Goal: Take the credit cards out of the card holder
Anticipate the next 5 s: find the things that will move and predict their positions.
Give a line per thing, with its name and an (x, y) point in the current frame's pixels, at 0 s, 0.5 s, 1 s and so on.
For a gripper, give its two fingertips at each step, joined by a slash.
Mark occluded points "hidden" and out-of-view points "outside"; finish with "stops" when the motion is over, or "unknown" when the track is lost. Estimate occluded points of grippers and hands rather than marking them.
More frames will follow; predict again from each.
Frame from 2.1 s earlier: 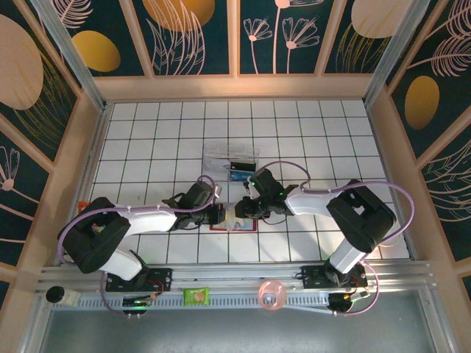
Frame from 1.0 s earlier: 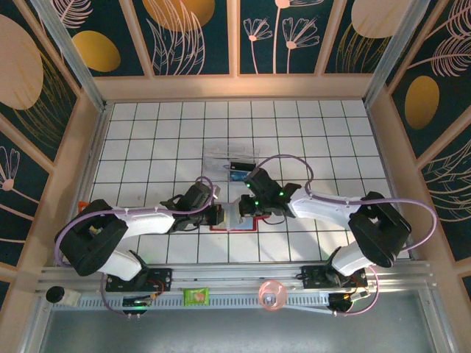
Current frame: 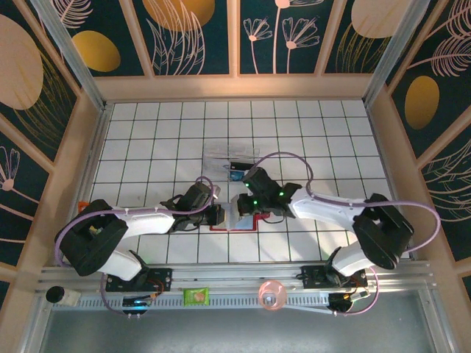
white credit card: (236, 207) (238, 171) (221, 154) (217, 161) (217, 162) stops
robot's left gripper: (224, 210)/(226, 210) (212, 191)/(232, 190) (190, 198)/(212, 193) (174, 200)/(198, 193) (172, 200)/(196, 193) (172, 200)/(196, 193) (172, 200)/(196, 192) (172, 199)/(196, 192) (173, 197)/(197, 190) (173, 199)/(195, 190) (174, 205)/(195, 196)
robot's right gripper: (237, 204)/(237, 204) (241, 169)/(241, 169) (223, 148)/(223, 148) (215, 153)/(215, 153) (216, 157)/(216, 157) (213, 155)/(213, 155) (214, 158)/(214, 158) (214, 162)/(214, 161) (207, 155)/(209, 148) (211, 167)/(217, 161) (209, 213)/(215, 207)

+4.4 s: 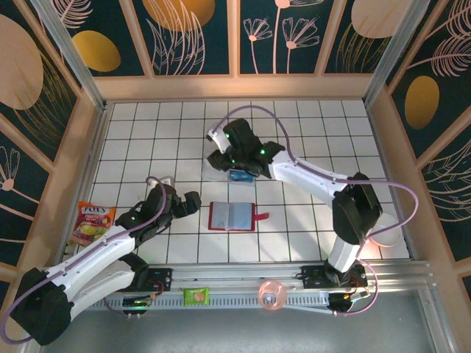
robot's left gripper: (173, 199)/(195, 191) (174, 204)/(195, 196) (173, 205)/(194, 197) (188, 205)/(197, 202) (206, 208)/(211, 207) (224, 210)/(229, 209) (241, 213)/(246, 213) (212, 201)/(218, 200) (212, 207)/(216, 206) (210, 205)/(214, 204) (208, 209)/(210, 209)
robot's right gripper: (208, 154)/(214, 148) (209, 208)/(215, 202) (210, 220)/(215, 214) (213, 216)/(213, 216) (212, 214)/(213, 213) (229, 199)/(234, 196) (242, 197)/(245, 196) (230, 211)/(230, 210) (232, 217)/(232, 217) (217, 209)/(221, 207) (218, 212)/(221, 212)

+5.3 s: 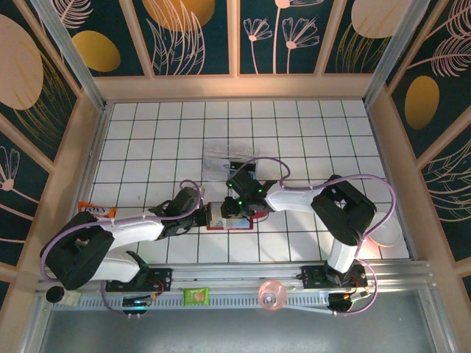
white credit card: (218, 215) (221, 214) (225, 213) (230, 213) (230, 213) (230, 212) (230, 212) (229, 198) (228, 176) (226, 159) (221, 161)
robot's left gripper: (211, 209)/(211, 209) (213, 209)/(213, 209) (213, 209)/(213, 209) (213, 208)/(213, 208) (218, 200)/(218, 200) (228, 206)/(228, 206) (230, 206)/(230, 206) (230, 206)/(230, 206) (219, 190)/(232, 190) (192, 198)/(214, 193) (176, 200)/(200, 193)
robot's right gripper: (221, 212)/(225, 211) (224, 210)/(225, 210) (229, 209)/(229, 209) (236, 208)/(236, 208) (238, 208)/(238, 208) (236, 207)/(236, 207) (230, 208)/(233, 207) (236, 205)/(236, 205) (242, 174)/(242, 174) (223, 154)/(223, 154) (214, 158)/(214, 158)

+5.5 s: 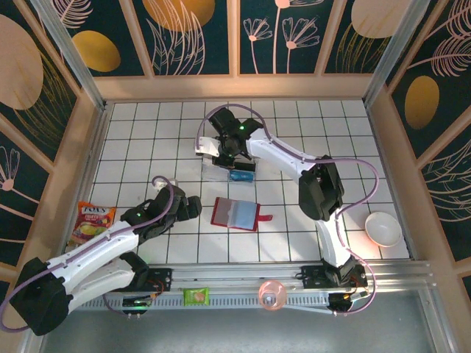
robot's left gripper: (171, 202)/(195, 196) (170, 202)/(195, 195) (170, 202)/(195, 195) (170, 202)/(195, 195) (168, 181)/(192, 173) (134, 152)/(159, 139) (112, 162)/(136, 148) (125, 154)/(152, 148) (125, 153)/(151, 147) (118, 166)/(144, 157) (118, 165)/(144, 155)
robot's right gripper: (212, 157)/(212, 157) (214, 156)/(214, 156) (214, 160)/(214, 160) (207, 157)/(208, 150) (217, 133)/(227, 123) (249, 142)/(276, 138) (279, 135)/(307, 138) (306, 142)/(335, 146) (309, 141)/(338, 144) (326, 145)/(353, 152) (320, 160)/(346, 163)

